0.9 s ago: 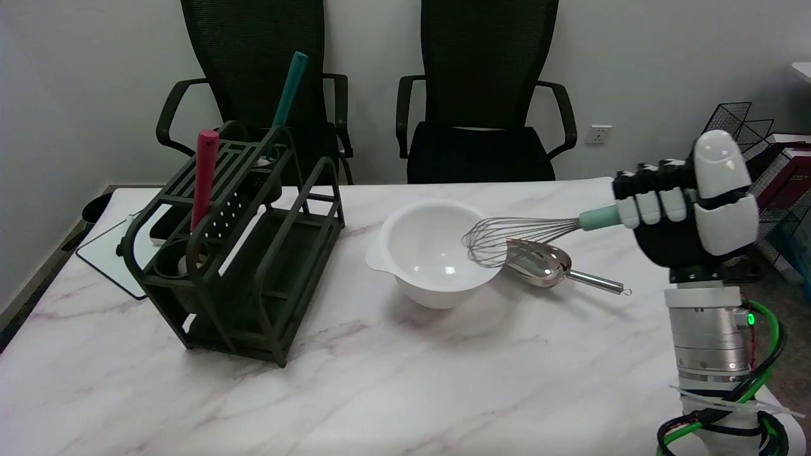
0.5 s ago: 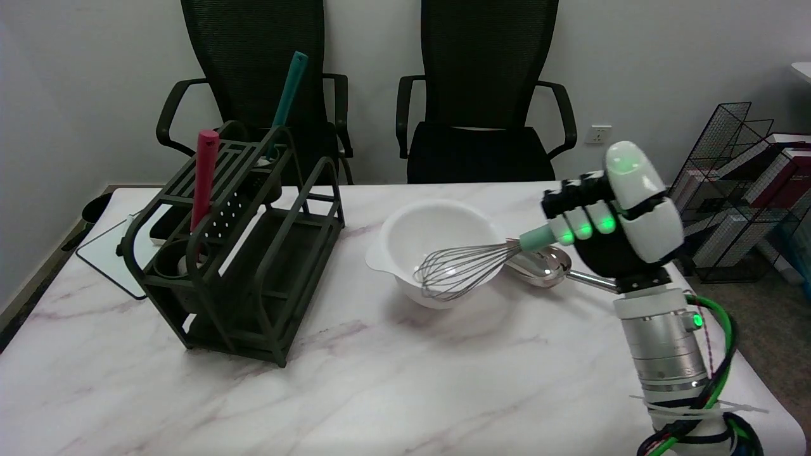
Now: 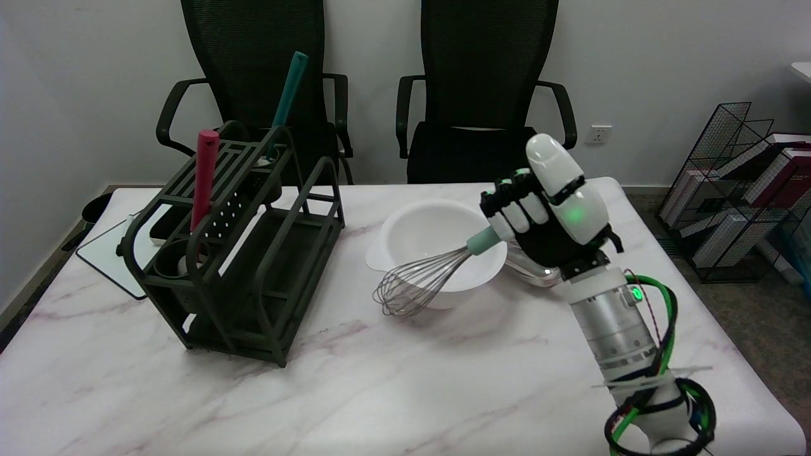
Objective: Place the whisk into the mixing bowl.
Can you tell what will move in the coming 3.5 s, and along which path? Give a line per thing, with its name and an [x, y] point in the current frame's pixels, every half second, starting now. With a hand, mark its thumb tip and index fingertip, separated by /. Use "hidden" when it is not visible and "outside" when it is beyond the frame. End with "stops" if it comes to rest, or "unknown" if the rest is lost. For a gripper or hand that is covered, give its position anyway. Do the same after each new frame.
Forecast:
wire whisk with mint green handle: [463, 252] [461, 226] [478, 213] [481, 226] [483, 231] [486, 236] [487, 249] [481, 259]
five-fingered robot hand: [537, 141]/[558, 208] [509, 114]/[534, 175] [508, 108]/[533, 163] [501, 130]/[528, 180] [512, 139]/[533, 189] [522, 148]/[538, 197] [528, 163]/[532, 204] [535, 180]/[523, 179]

